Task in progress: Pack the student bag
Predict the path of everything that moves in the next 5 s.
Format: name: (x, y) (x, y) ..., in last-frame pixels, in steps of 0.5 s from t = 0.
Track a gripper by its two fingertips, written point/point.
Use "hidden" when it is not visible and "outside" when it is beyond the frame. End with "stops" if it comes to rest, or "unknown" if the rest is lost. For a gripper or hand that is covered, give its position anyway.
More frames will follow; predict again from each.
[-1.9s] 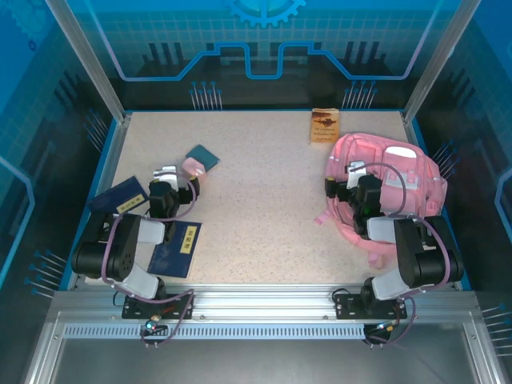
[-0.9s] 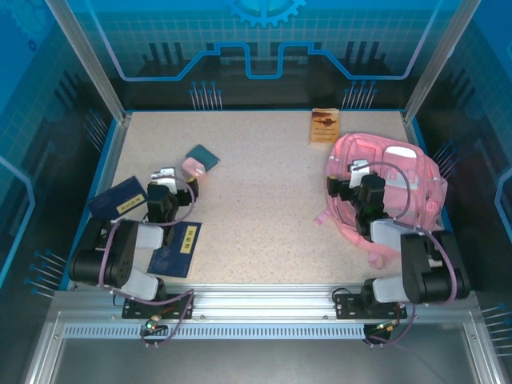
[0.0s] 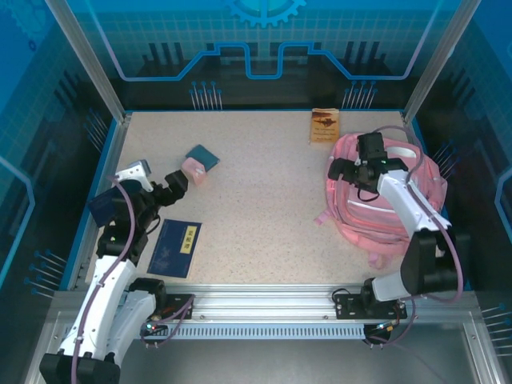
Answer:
pink backpack: (385, 194) (334, 202) (280, 208) (269, 208) (267, 207) (262, 202) (261, 202) (261, 197) (263, 190) stops
robot's left gripper: (155, 183)/(180, 173) (161, 190)/(186, 180) (164, 193)/(188, 183) (193, 197)/(217, 193) (238, 205)/(260, 211) (269, 206)/(283, 214) (271, 209)/(279, 214) (275, 206)/(275, 206) (272, 182)/(272, 182) (272, 177)/(273, 177) (273, 175)/(274, 175)
robot's right gripper: (335, 173)/(362, 182) (313, 192)/(338, 198) (224, 192)/(247, 194) (293, 189)/(319, 195) (295, 195)/(316, 204) (310, 179)/(331, 188) (321, 197)/(342, 207) (311, 215)/(330, 216) (301, 225)/(312, 223) (298, 222)/(305, 220) (298, 220)/(302, 218)

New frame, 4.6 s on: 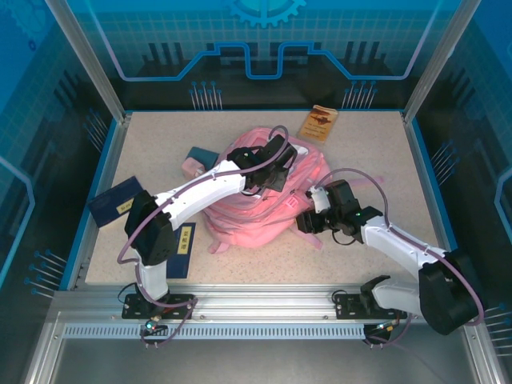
robot's left gripper: (272, 177)/(273, 177) (273, 175)/(274, 175) (274, 173)/(274, 173) (274, 171)/(275, 172) (276, 172)/(276, 172) (280, 174)/(280, 174) (276, 173)/(284, 174) (246, 190)/(262, 190) (239, 218)/(252, 216) (244, 222)/(257, 220) (248, 223)/(259, 222)
robot's right gripper: (297, 222)/(305, 219) (297, 219)/(302, 217) (294, 219)/(301, 215) (292, 220)/(300, 216) (298, 219)/(298, 219) (275, 236)/(275, 235) (291, 220)/(305, 218) (291, 213)/(303, 223) (280, 216)/(289, 225) (277, 218)/(286, 227) (283, 222)/(283, 222)

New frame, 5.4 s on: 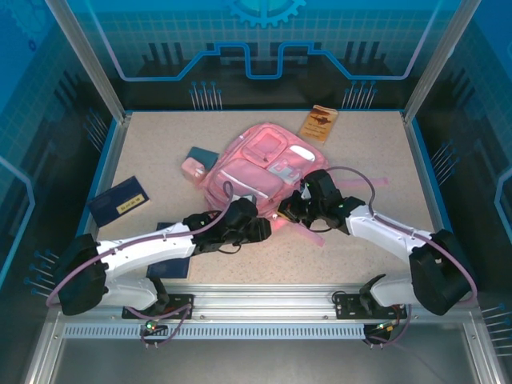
pink backpack: (265, 178) (263, 175) (261, 174) (260, 174) (261, 174) (260, 174) (258, 172) (256, 170) (256, 170) (259, 171) (274, 178)
robot's left gripper: (258, 230)/(268, 229) (269, 220)/(276, 218) (266, 218)/(274, 216) (264, 219)/(264, 219) (257, 224)/(263, 223) (255, 223)/(261, 223) (252, 220)/(259, 219) (253, 223)/(263, 223) (256, 218)/(263, 217) (258, 218)/(258, 218) (240, 223)/(240, 223)
robot's right gripper: (278, 210)/(278, 211) (273, 204)/(274, 204) (273, 204)/(273, 204) (271, 200)/(271, 200) (286, 202)/(296, 211) (279, 214)/(287, 222) (275, 212)/(275, 213) (269, 205)/(269, 205) (269, 203)/(269, 204) (275, 205)/(275, 205) (311, 205)/(311, 205)

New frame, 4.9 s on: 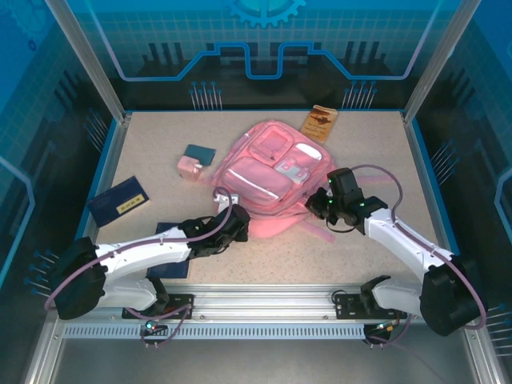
pink backpack: (273, 178) (284, 179) (291, 179) (294, 180) (298, 183) (296, 187) (298, 192) (299, 192) (295, 192) (261, 180) (250, 180)
small teal wallet: (199, 155) (199, 155) (199, 155) (199, 155) (199, 155) (199, 155) (199, 155) (199, 155) (199, 155) (198, 155) (170, 157)
pink pencil sharpener: (189, 168) (189, 168) (189, 168) (189, 168) (189, 168) (189, 168) (189, 168) (189, 168) (189, 168) (189, 168) (176, 175)
robot's left gripper: (240, 222)/(240, 222) (271, 225)/(272, 225) (294, 231)/(294, 231) (288, 231)/(288, 231) (260, 220)/(260, 220) (259, 218)/(259, 218) (263, 225)/(263, 225) (265, 224)/(265, 224) (258, 225)/(259, 225) (252, 227)/(252, 227) (260, 227)/(261, 227)
robot's right gripper: (307, 205)/(308, 205) (307, 206)/(320, 217) (306, 217)/(316, 228) (317, 215)/(317, 216) (331, 213)/(331, 213) (323, 205)/(335, 213) (308, 219)/(322, 230) (309, 217)/(328, 229) (313, 201)/(331, 211) (284, 185)/(297, 191) (297, 169)/(311, 176)

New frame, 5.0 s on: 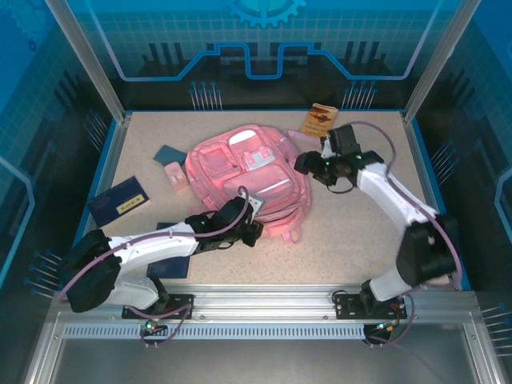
pink backpack: (250, 180) (251, 179) (252, 177) (253, 175) (257, 173) (261, 166) stops
navy book with yellow label: (171, 250) (171, 250) (171, 250) (171, 250) (171, 250) (171, 250) (171, 250) (171, 250) (202, 237) (214, 232) (215, 231)
robot's left gripper: (260, 227)/(260, 227) (274, 223)/(274, 223) (271, 225)/(271, 225) (241, 226)/(242, 226) (228, 213)/(228, 213) (228, 193)/(232, 194) (185, 207)/(211, 199) (168, 256)/(194, 241) (202, 244)/(226, 231) (206, 225)/(228, 211) (187, 247)/(204, 233)
robot's right gripper: (297, 168)/(311, 175) (289, 208)/(302, 223) (287, 211)/(293, 219) (296, 213)/(299, 217) (299, 212)/(303, 216) (290, 207)/(295, 212) (283, 188)/(308, 196) (288, 188)/(315, 193) (281, 197)/(308, 201) (263, 208)/(286, 205) (231, 229)/(244, 224)

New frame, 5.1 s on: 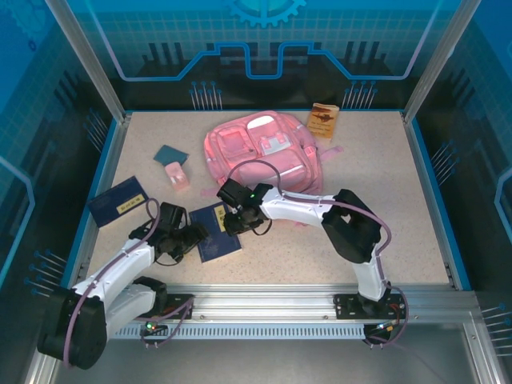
navy book with yellow label: (215, 231) (215, 231) (218, 229) (217, 221) (218, 206) (224, 156) (236, 132) (254, 142) (271, 153) (351, 178) (348, 196)
robot's left gripper: (188, 249)/(204, 236) (194, 248)/(207, 238) (203, 244)/(213, 234) (213, 232)/(219, 224) (212, 221)/(213, 219) (222, 165)/(222, 164) (231, 144)/(231, 143) (233, 146)/(233, 144) (230, 176)/(242, 164) (255, 181)/(279, 188) (269, 184)/(284, 197)
robot's right gripper: (232, 230)/(243, 226) (235, 231)/(242, 229) (236, 229)/(242, 228) (236, 227)/(242, 226) (242, 212)/(257, 211) (255, 178)/(272, 186) (247, 148)/(251, 164) (244, 145)/(245, 148) (278, 165)/(279, 167) (351, 190)/(353, 192) (348, 205)/(350, 206)

